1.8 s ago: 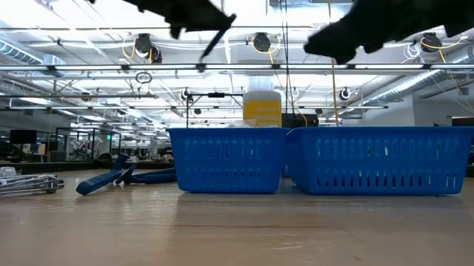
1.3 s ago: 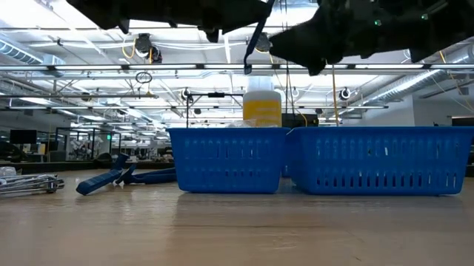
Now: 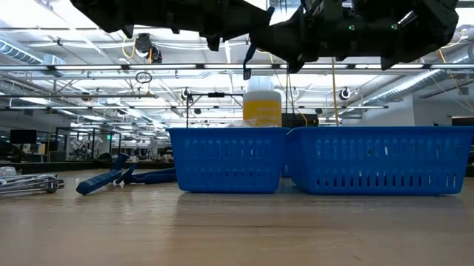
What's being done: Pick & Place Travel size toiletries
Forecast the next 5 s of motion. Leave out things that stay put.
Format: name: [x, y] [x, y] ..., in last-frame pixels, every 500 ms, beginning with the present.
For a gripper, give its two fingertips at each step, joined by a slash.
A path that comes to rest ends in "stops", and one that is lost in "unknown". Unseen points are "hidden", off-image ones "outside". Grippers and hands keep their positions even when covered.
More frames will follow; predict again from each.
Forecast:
blue disposable razor: [257, 44] [262, 62] [327, 70] [378, 96] hidden hidden hidden hidden hidden hidden hidden
robot's left gripper: [269, 19]/[270, 17] [263, 37]/[266, 33] [253, 31]/[262, 23] [243, 66]/[253, 60] [243, 69]/[253, 64] [243, 69]/[253, 63] [210, 80]/[217, 75] [162, 135]/[171, 133] [153, 176]/[164, 179] [132, 182]/[140, 186] [115, 185]/[120, 190]
robot's right gripper: [248, 60]/[248, 61] [257, 75]/[256, 76] [318, 91]/[316, 93] [370, 128]/[366, 130] [373, 126]/[364, 132] [381, 122]/[358, 136] [385, 128]/[362, 140] [382, 126]/[360, 139] stops

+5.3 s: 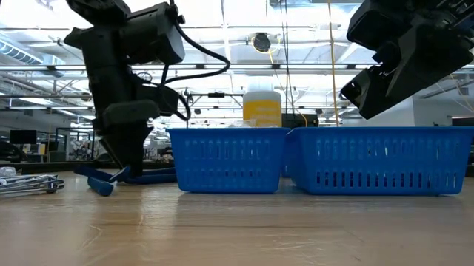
blue disposable razor: [147, 173] [115, 160] [198, 48] [235, 31] [256, 39] [278, 47] [278, 47] [278, 47] [286, 44] [343, 51] [394, 80]
blue disposable razor: [150, 178] [133, 180] stops
robot's left gripper: [118, 186]/[121, 190] [98, 154]/[98, 155] [187, 67]/[187, 67] [231, 52]/[231, 52] [272, 65]/[273, 65] [271, 72]/[271, 72] [271, 71]/[272, 70] [271, 71]/[272, 70] [268, 83]/[271, 76] [266, 91]/[269, 80] [266, 92]/[269, 82]
robot's right gripper: [381, 127]/[360, 139] [381, 128]/[361, 139] [346, 127]/[332, 135] [268, 60]/[267, 67] [260, 61]/[259, 68] [263, 60]/[262, 66] [269, 63]/[268, 69] [269, 63]/[269, 64] [273, 68]/[273, 69] [346, 78]/[344, 80] [385, 111]/[378, 115]

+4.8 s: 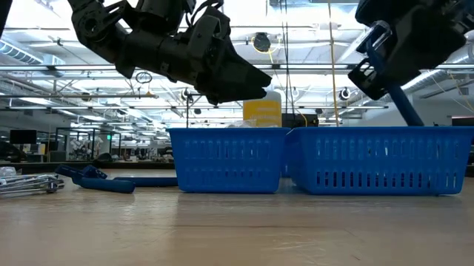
blue disposable razor: [394, 78] [394, 81] [387, 84] [388, 81] hidden hidden hidden hidden hidden hidden hidden
blue disposable razor: [133, 180] [133, 180] [133, 180] [133, 180] [133, 180] [133, 180] [133, 180] [132, 179] [137, 169] [185, 121] [234, 73]
blue disposable razor: [96, 182] [96, 182] [96, 182] [96, 182] [96, 182] [96, 182] [96, 182] [95, 182] [93, 182] [89, 181] [85, 180]
robot's left gripper: [266, 92]/[269, 82] [266, 92]/[269, 82] [265, 94]/[269, 83] [265, 94]/[269, 84] [264, 97]/[268, 87] [166, 128]/[152, 120] [157, 178]/[143, 183] [133, 197]/[121, 203] [96, 197]/[94, 198] [152, 115]/[152, 115] [254, 28]/[255, 27]
robot's right gripper: [377, 106]/[373, 108] [386, 107]/[375, 115] [393, 102]/[370, 119] [399, 106]/[375, 122] [382, 107]/[363, 119] [383, 107]/[364, 119] [381, 105]/[362, 117] [381, 105]/[362, 116] [381, 105]/[363, 117] [371, 103]/[354, 114] [292, 34]/[289, 43]

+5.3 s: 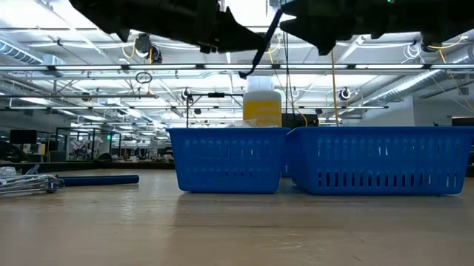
blue disposable razor: [263, 44] [263, 45] [263, 47] [264, 48] [292, 55] [343, 81] [364, 121] hidden hidden hidden hidden
blue plastic basket: [228, 160] [228, 160] [228, 160] [228, 160] [228, 160] [228, 160] [228, 160] [228, 160] [219, 143] [216, 138] [227, 137]
robot's left gripper: [266, 42]/[266, 41] [268, 40]/[268, 39] [268, 43]/[268, 42] [264, 50]/[267, 48] [256, 54]/[265, 49] [241, 89]/[250, 84] [236, 97]/[247, 89] [235, 100]/[246, 92] [128, 174]/[121, 174] [136, 171]/[134, 172] [210, 129]/[207, 121]
robot's right gripper: [278, 34]/[276, 46] [262, 44]/[262, 55] [262, 40]/[262, 40] [262, 42]/[262, 43] [276, 35]/[276, 37] [356, 77]/[353, 80] [369, 76]/[358, 86] [369, 59]/[345, 83] stops

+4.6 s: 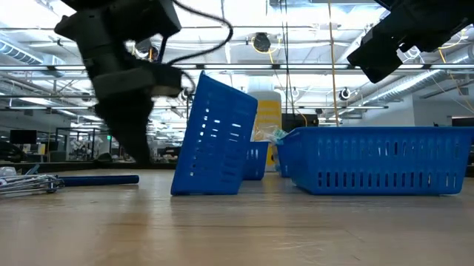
blue disposable razor: [83, 179] [83, 179] [83, 179] [83, 179] [83, 179] [83, 179] [83, 179] [96, 172] [194, 35] [254, 13] [273, 15]
blue plastic basket: [216, 138] [230, 137] [237, 142] [233, 160] stops
robot's left gripper: [149, 167]/[152, 165] [219, 120]/[217, 111] [233, 93]/[231, 76] [206, 100]/[196, 74] [100, 155]/[89, 156] [81, 179]/[72, 184] [74, 197]/[68, 201] [97, 175]/[97, 175] [207, 30]/[207, 29] outside [285, 3]/[286, 1]
robot's right gripper: [368, 62]/[347, 84] [368, 62]/[347, 84] [368, 62]/[347, 84] [368, 62]/[347, 84] [368, 62]/[347, 84] [368, 62]/[347, 84] [368, 62]/[347, 84] [368, 62]/[347, 84] [325, 42]/[315, 59] outside/[286, 18] [280, 5]/[274, 27]

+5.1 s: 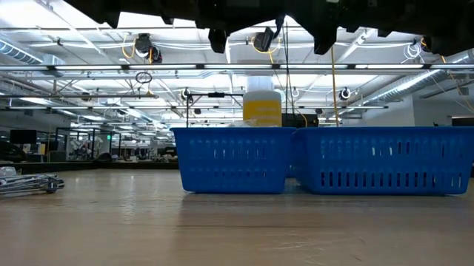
blue disposable razor: [275, 15] [277, 19] [293, 28] [348, 65] [371, 114] [355, 140] hidden hidden hidden hidden hidden
robot's left gripper: [285, 7]/[286, 5] [285, 17]/[285, 16] [265, 28]/[272, 12] [223, 69]/[233, 60] [222, 72]/[232, 65] [221, 74]/[230, 67] [102, 145]/[118, 142] outside/[33, 149] outside/[17, 185] [21, 180]/[48, 185] [45, 185]/[52, 186]
robot's right gripper: [279, 5]/[273, 27] [275, 23]/[274, 24] [278, 28]/[278, 29] [344, 91]/[342, 93] [365, 102]/[355, 111] [355, 55]/[332, 81] [331, 7]/[307, 23] [306, 2]/[297, 10] outside/[300, 8] stops

